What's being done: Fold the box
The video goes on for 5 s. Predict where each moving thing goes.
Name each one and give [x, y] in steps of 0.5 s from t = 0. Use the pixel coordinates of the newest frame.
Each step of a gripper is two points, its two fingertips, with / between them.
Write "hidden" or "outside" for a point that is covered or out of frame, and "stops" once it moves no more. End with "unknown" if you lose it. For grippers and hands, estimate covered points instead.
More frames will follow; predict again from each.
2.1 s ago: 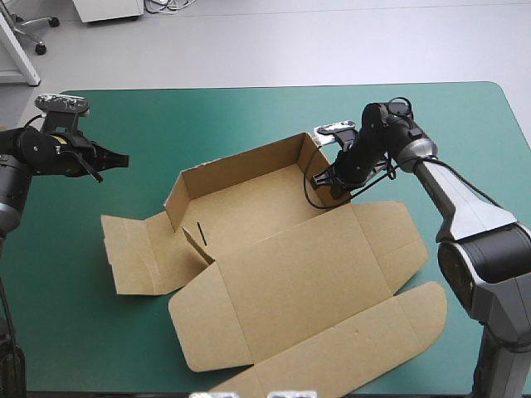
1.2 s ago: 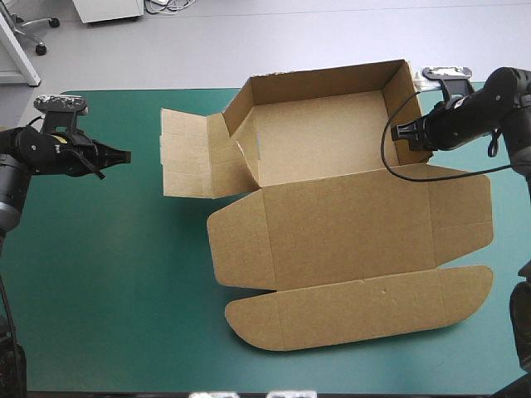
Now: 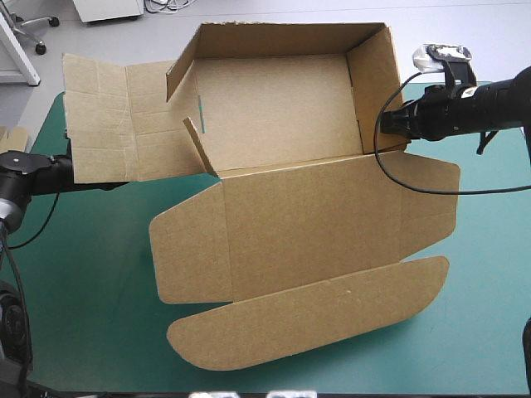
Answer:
brown cardboard box: [282, 191] [264, 203] [274, 218] [278, 229] [287, 231] [288, 233] [290, 232] [283, 233] [273, 234] [269, 234] [266, 233]
left gripper: [146, 177]/[146, 172] [150, 169]/[150, 164] [165, 157]/[165, 153] [181, 148]/[181, 144] [187, 145]/[187, 140] [201, 148]/[200, 143] [211, 149]/[211, 143] [216, 152]/[216, 146] [208, 161]/[208, 156] [198, 169]/[198, 164] [196, 169]/[196, 164]
right gripper: [390, 129]/[396, 128] [368, 136]/[374, 135] [353, 147]/[359, 146] [342, 158]/[348, 157] [346, 159]/[352, 158] [345, 162]/[351, 161] [346, 164]/[352, 163] [340, 166]/[346, 165] [328, 166]/[334, 165] [322, 164]/[327, 163] [319, 166]/[325, 165]

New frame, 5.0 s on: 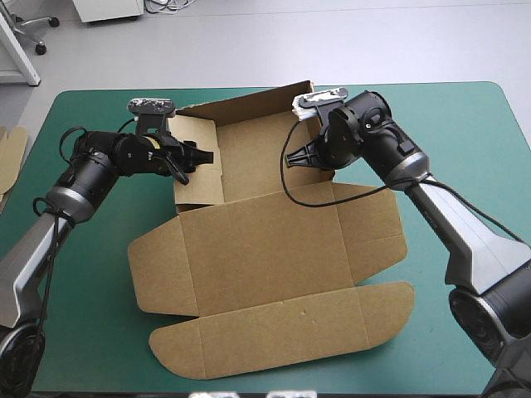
brown cardboard box: [266, 233] [265, 233] [269, 233] [272, 232] [265, 222] [259, 224] [261, 231] [270, 248] [275, 258] [271, 260] [270, 260]
left gripper: [196, 169]/[196, 164] [197, 168]/[197, 163] [193, 164]/[193, 160] [197, 165]/[193, 162] [195, 149]/[179, 149] [189, 150]/[168, 150] [189, 158]/[169, 158] [197, 171]/[180, 171] [203, 180]/[189, 180] stops
right gripper: [319, 166]/[325, 165] [319, 167]/[324, 166] [321, 167]/[327, 166] [324, 167]/[329, 166] [327, 164]/[332, 163] [324, 165]/[329, 165] [324, 169]/[329, 168] [331, 183]/[336, 182] [334, 193]/[340, 192] [331, 197]/[338, 197] [328, 197]/[336, 196]

